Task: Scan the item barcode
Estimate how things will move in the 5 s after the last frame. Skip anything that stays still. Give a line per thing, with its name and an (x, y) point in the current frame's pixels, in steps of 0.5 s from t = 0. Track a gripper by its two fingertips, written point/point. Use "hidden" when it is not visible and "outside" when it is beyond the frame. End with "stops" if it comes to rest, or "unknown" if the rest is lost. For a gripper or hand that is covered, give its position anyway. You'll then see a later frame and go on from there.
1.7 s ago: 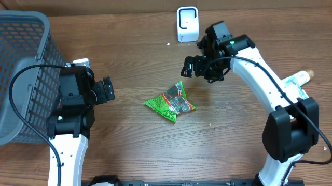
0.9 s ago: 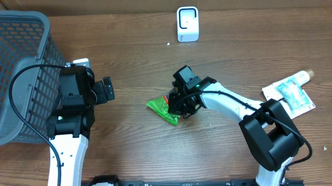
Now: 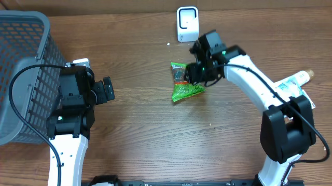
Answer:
green snack bag: (186, 82) (186, 82) (186, 82) (186, 83) (190, 77) (197, 66) (199, 64) (199, 65) (194, 73) (193, 61) (191, 45)
robot's right gripper: (184, 77)/(195, 75) (176, 74)/(188, 72) (169, 76)/(180, 74) (166, 81)/(178, 81) (187, 94)/(200, 92) (206, 68)/(221, 65) (197, 50)/(219, 49) (198, 65)/(215, 63) (199, 75)/(200, 75) (188, 71)/(188, 71) (199, 50)/(199, 50)

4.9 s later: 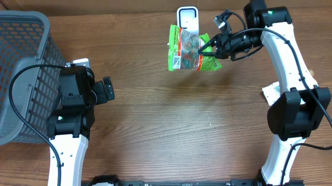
green snack bag: (191, 51) (193, 30) (198, 29) (201, 4) (206, 1) hidden hidden hidden hidden hidden (191, 7)
robot's right gripper: (199, 53)/(199, 53) (203, 30)/(203, 30) (208, 35)/(208, 35) outside outside outside outside outside outside outside (193, 5)/(193, 5)

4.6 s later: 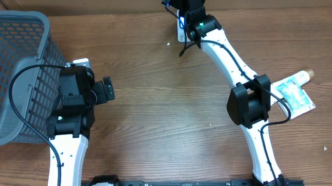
green snack bag: hidden (191, 7) (183, 24) (258, 35) (283, 55) (279, 66) (276, 68) stops
robot's right gripper: outside (193, 8)/(193, 7) (196, 25)/(196, 25) (275, 40)/(275, 40) (299, 60)/(299, 60) (293, 63)/(298, 69) (280, 52)/(294, 64) (254, 59)/(274, 65) (255, 80)/(278, 83) (263, 102)/(297, 101) (277, 95)/(318, 87)

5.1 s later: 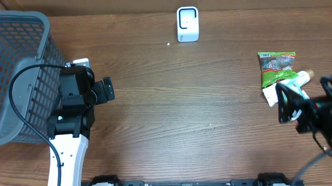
robot's left gripper: (75, 88)/(104, 82) (75, 88)/(104, 82) (75, 88)/(104, 82) (75, 88)/(104, 82) (75, 88)/(104, 82) (75, 89)/(104, 83) (76, 90)/(106, 85) (93, 107)/(121, 106) (94, 109)/(122, 108) stops
robot's right gripper: (276, 85)/(319, 77) (261, 84)/(298, 78) (245, 103)/(276, 96) (240, 108)/(270, 101) stops

